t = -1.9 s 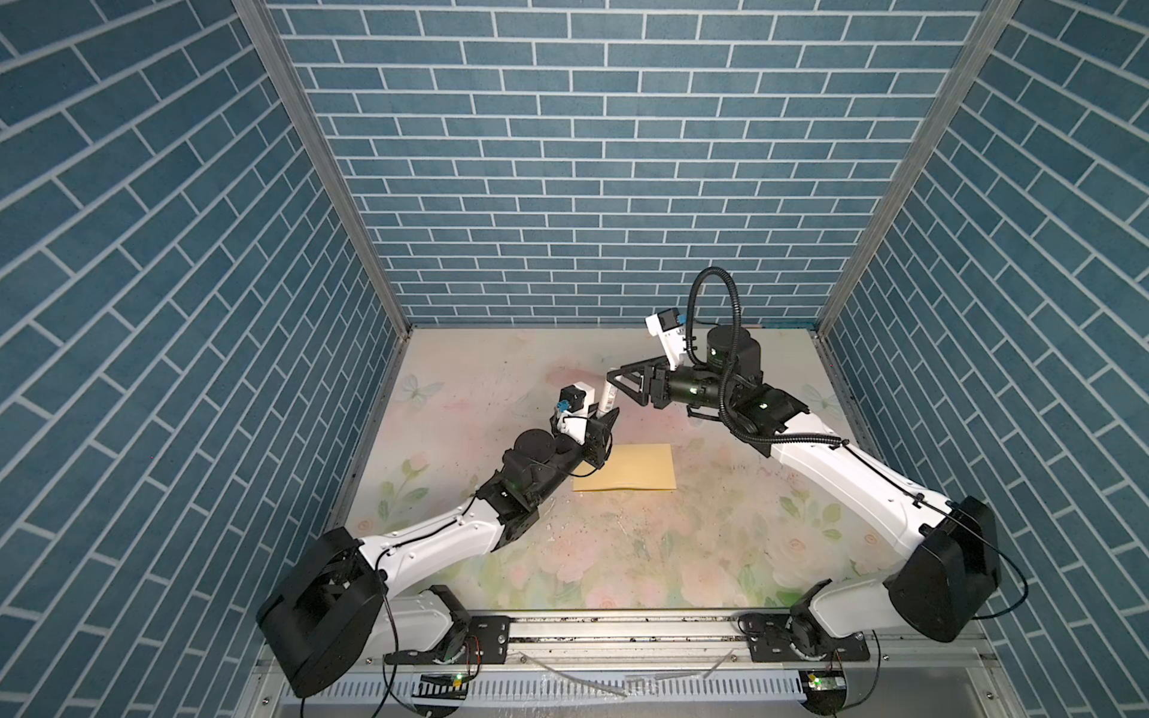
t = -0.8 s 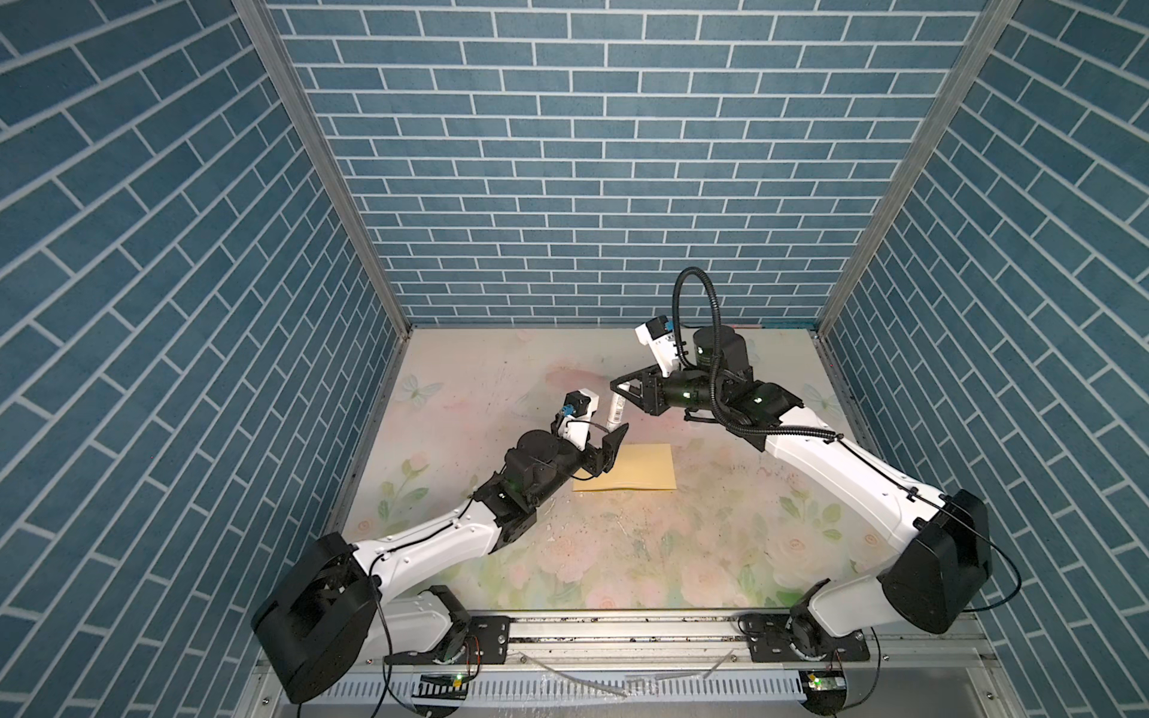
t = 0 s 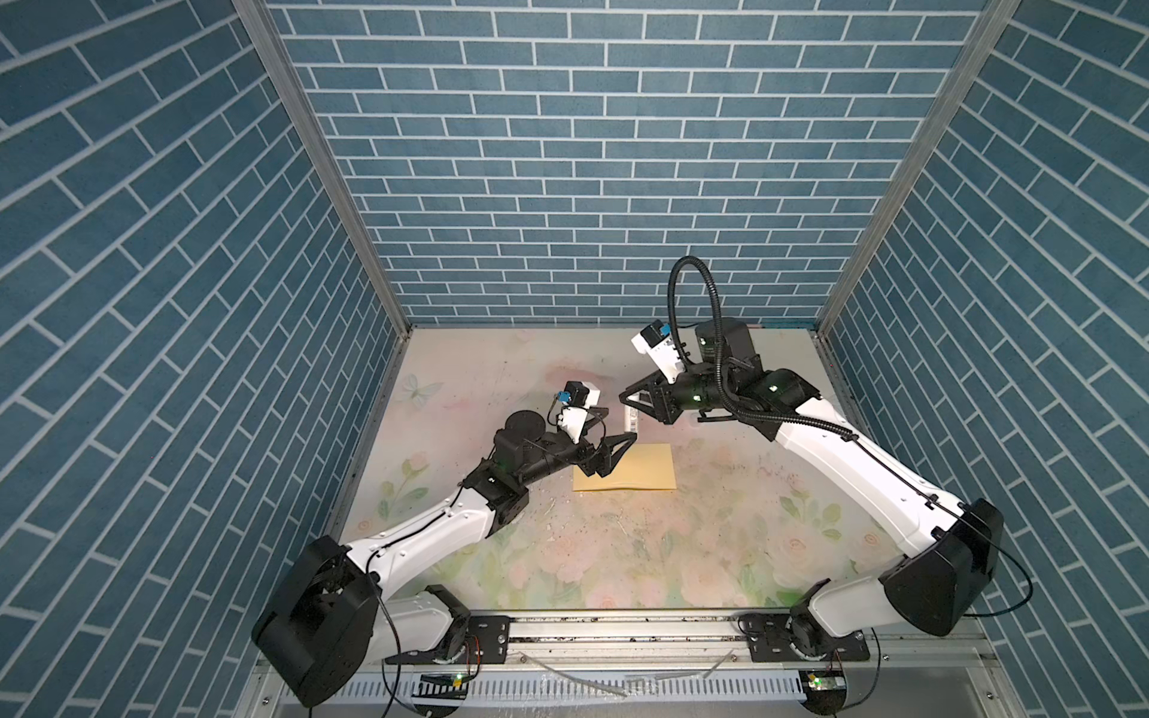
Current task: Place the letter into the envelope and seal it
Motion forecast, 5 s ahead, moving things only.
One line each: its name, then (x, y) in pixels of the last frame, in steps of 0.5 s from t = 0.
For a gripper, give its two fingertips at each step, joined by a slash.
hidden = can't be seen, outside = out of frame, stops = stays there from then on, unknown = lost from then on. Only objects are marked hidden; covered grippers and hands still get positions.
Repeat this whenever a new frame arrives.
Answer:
white glue stick: (630, 422) (630, 424) (627, 425) (625, 422) (581, 383) (571, 377) (571, 377) (571, 377) (572, 375) (578, 368) (583, 359)
robot's left gripper: (609, 412)/(635, 436) (609, 409)/(630, 431) (623, 406)/(636, 421) (628, 411)/(634, 416) (581, 374)/(590, 372) (572, 372)/(578, 367) (573, 370)/(578, 365) (574, 370)/(579, 365) (575, 371)/(581, 365) (582, 358)/(589, 357) (590, 351)/(597, 352)
robot's right gripper: (621, 398)/(626, 393) (620, 402)/(624, 397) (614, 404)/(618, 399) (610, 401)/(615, 395) (629, 391)/(653, 370) (591, 396)/(613, 372) (582, 398)/(595, 384) (581, 397)/(594, 383) (582, 394)/(590, 384) (589, 383)/(595, 376) (597, 378)/(597, 374)

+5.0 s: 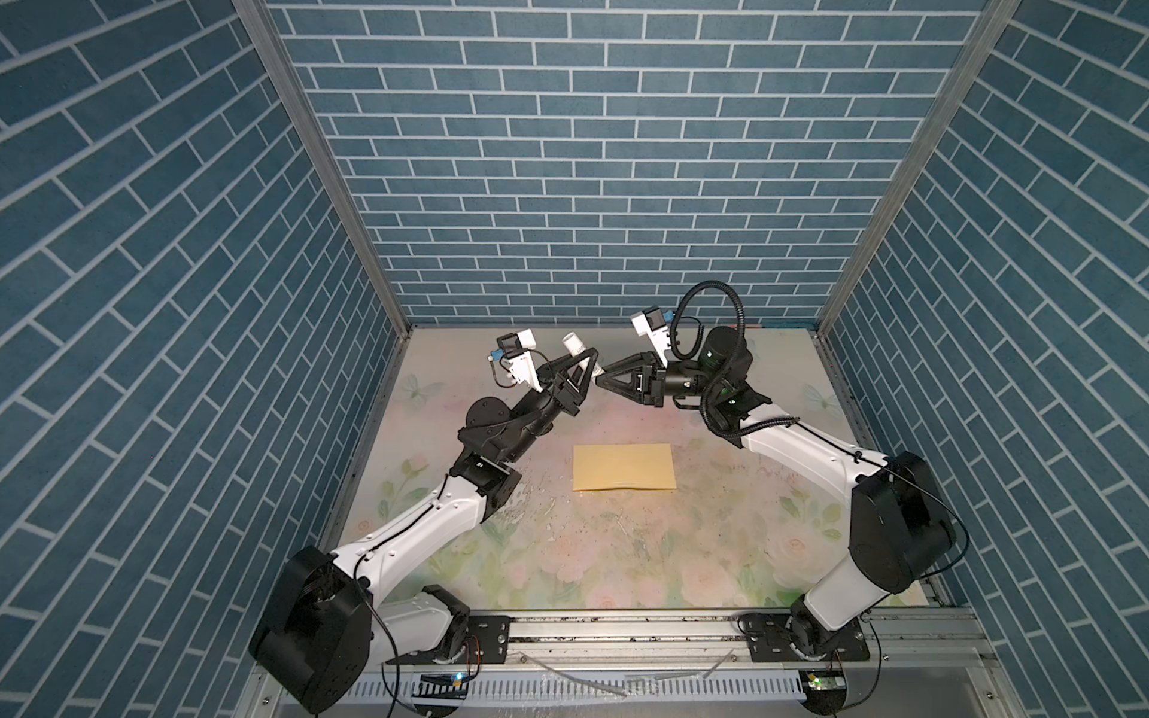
robot's right gripper: (597, 378)/(597, 374) (607, 374)/(623, 355) (586, 391)/(606, 368) (585, 388)/(601, 371) (587, 384)/(599, 370) (587, 381)/(597, 371) (592, 377)/(599, 368) (596, 374)/(596, 370) (613, 358)/(623, 345) (596, 383)/(616, 362) (591, 384)/(600, 374)

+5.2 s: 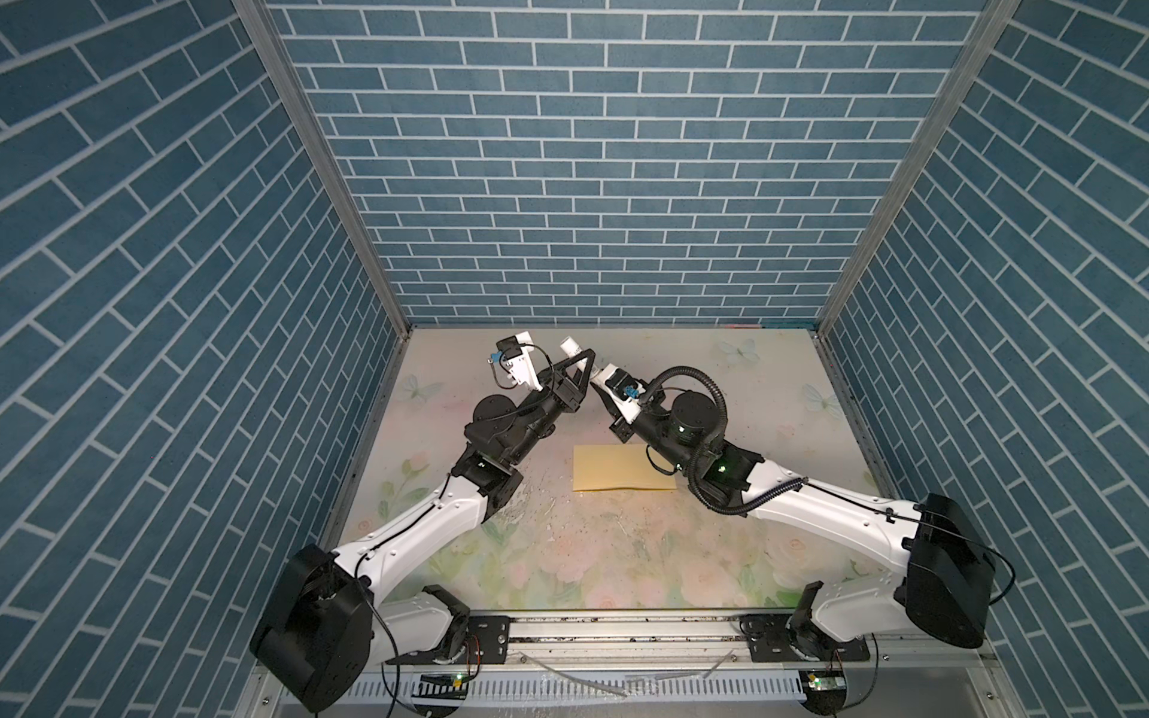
robot's right gripper: (591, 383)/(600, 374) (595, 374)/(599, 368) (594, 365)/(593, 363) (626, 355)/(644, 335) (593, 387)/(618, 360) (589, 390)/(605, 372) (589, 380)/(600, 368) (592, 375)/(601, 365) (594, 363)/(593, 361) (614, 351)/(626, 334) (590, 388)/(613, 361)

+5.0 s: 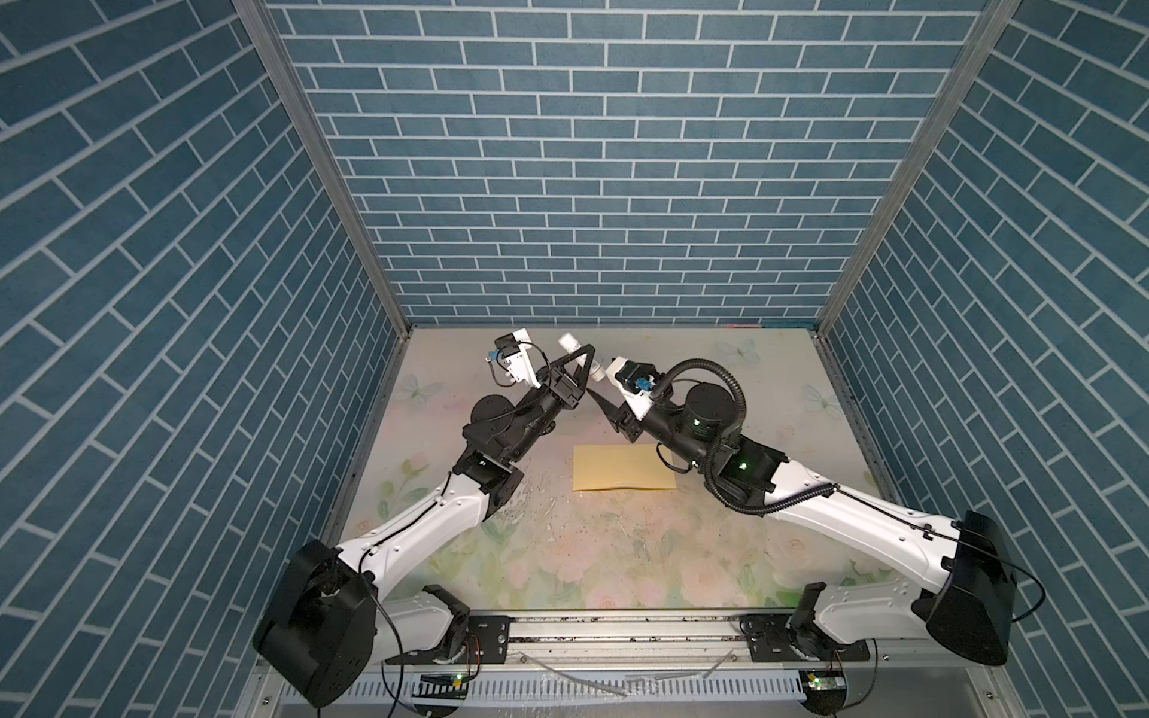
robot's right gripper: (590, 388)/(613, 361) (589, 388)/(605, 370) (591, 382)/(604, 367) (591, 378)/(600, 368) (596, 377)/(602, 369) (595, 368)/(596, 366) (621, 357)/(639, 336) (598, 377)/(616, 356) (591, 382)/(606, 365) (592, 376)/(606, 360) (596, 371)/(604, 363)

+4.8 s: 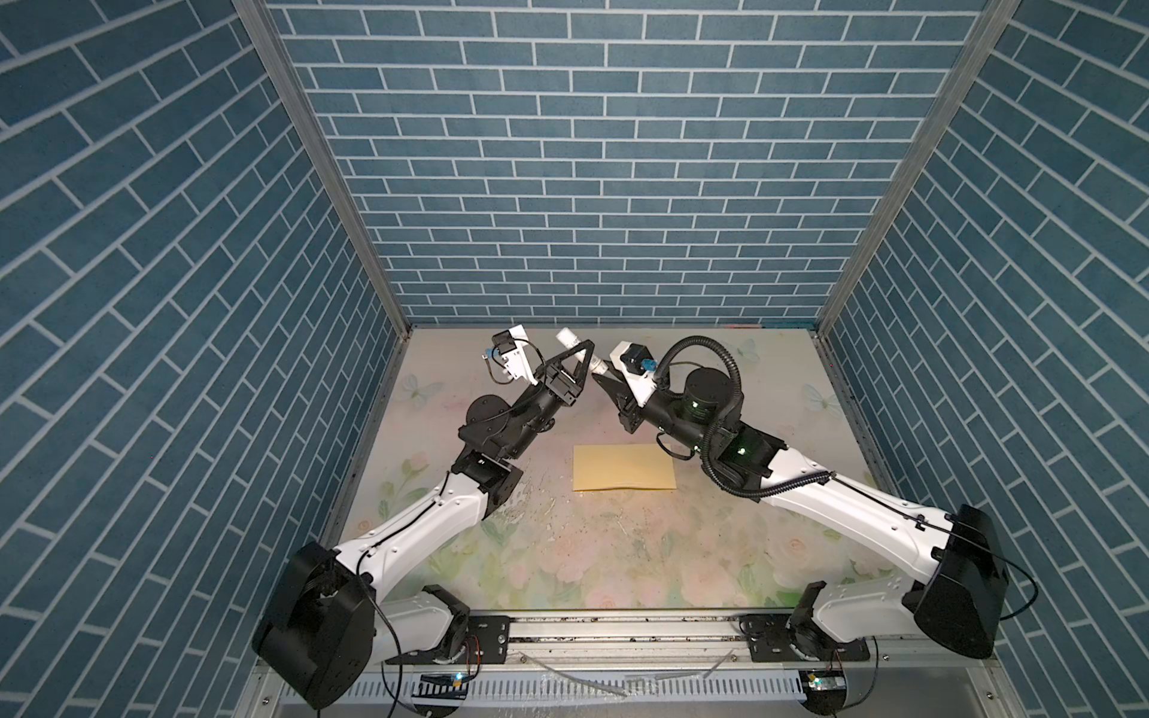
white glue stick: (582, 352) (578, 350) (578, 350) (579, 354) (582, 354) (583, 352) (585, 352) (588, 353) (619, 367) (643, 390) (637, 420)
robot's left gripper: (587, 345)/(592, 344) (584, 344)/(588, 343) (583, 343)/(587, 341) (585, 348)/(586, 342) (590, 351)/(589, 344) (591, 349)/(589, 341) (593, 349)/(591, 342) (593, 350)/(592, 342) (565, 358)/(585, 348) (574, 373)/(608, 407) (609, 402)/(631, 446)
robot's right gripper: (594, 373)/(602, 365) (594, 368)/(597, 364) (603, 351)/(610, 343) (598, 368)/(621, 341) (591, 366)/(608, 348) (588, 366)/(596, 357) (589, 365)/(601, 352) (590, 364)/(599, 356) (621, 375)/(630, 367) (645, 393)/(653, 387) (634, 418)/(640, 412)

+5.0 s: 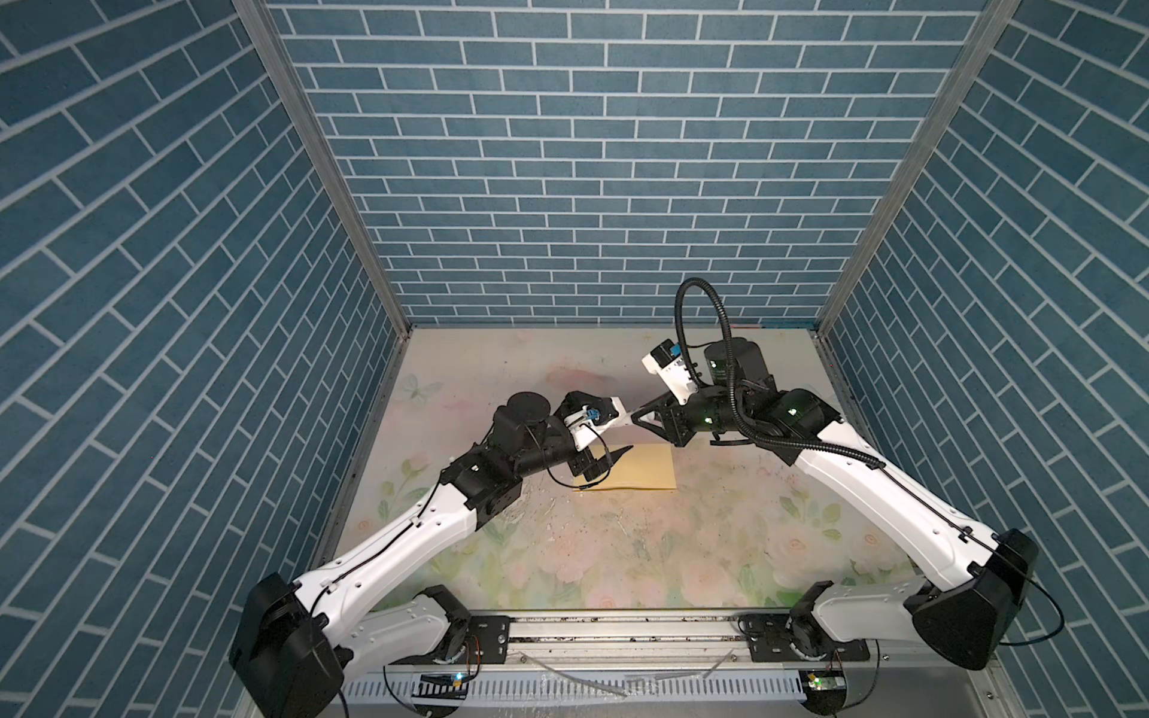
robot's left gripper: (609, 402)/(631, 446) (623, 420)/(631, 441) (628, 424)/(633, 437) (634, 419)/(641, 431) (638, 419)/(645, 431) (622, 407)/(641, 433) (578, 429)/(597, 435) (584, 471)/(603, 475) (599, 489)/(617, 494) (618, 494)/(636, 499) (601, 449)/(610, 450)
robot's right gripper: (634, 418)/(640, 412) (630, 425)/(636, 419) (632, 424)/(640, 415) (636, 423)/(652, 401) (625, 420)/(632, 410) (638, 416)/(645, 409) (655, 430)/(664, 426) (653, 425)/(663, 422) (657, 435)/(667, 432) (659, 435)/(669, 433) (642, 442)/(651, 439)

